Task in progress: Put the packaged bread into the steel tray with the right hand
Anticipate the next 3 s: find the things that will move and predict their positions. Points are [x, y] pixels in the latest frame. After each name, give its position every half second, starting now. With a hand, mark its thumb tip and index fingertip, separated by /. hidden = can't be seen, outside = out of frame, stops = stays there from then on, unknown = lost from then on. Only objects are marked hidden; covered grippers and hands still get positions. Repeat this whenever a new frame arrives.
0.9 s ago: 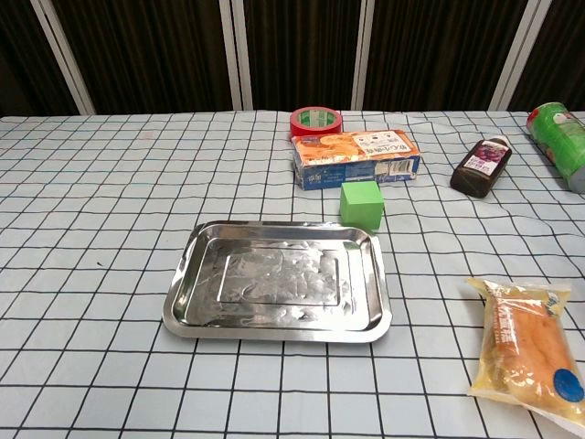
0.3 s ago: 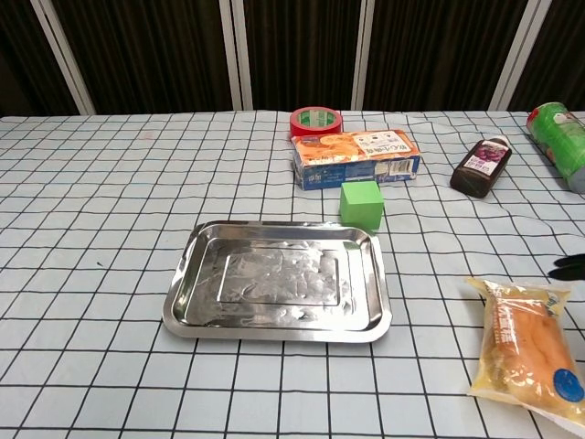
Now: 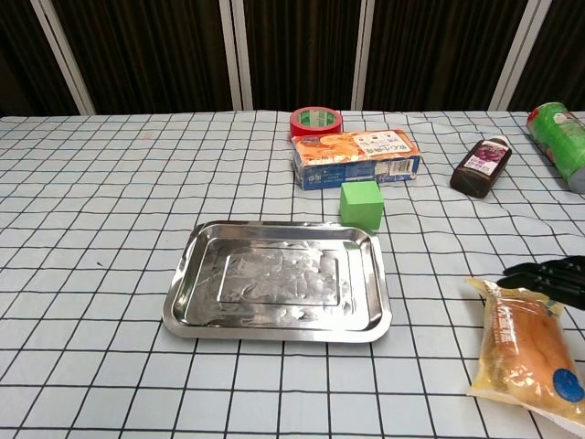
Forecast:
packaged bread: [529, 353] [520, 349] [523, 331] [412, 302] [324, 275] [304, 265] [306, 265]
five-fingered robot hand: [583, 402]/[497, 283] [547, 392]/[471, 296] [526, 359]/[482, 304] [412, 327]/[379, 276] [322, 299]/[295, 252] [310, 279]/[270, 209] [409, 261]/[357, 162]

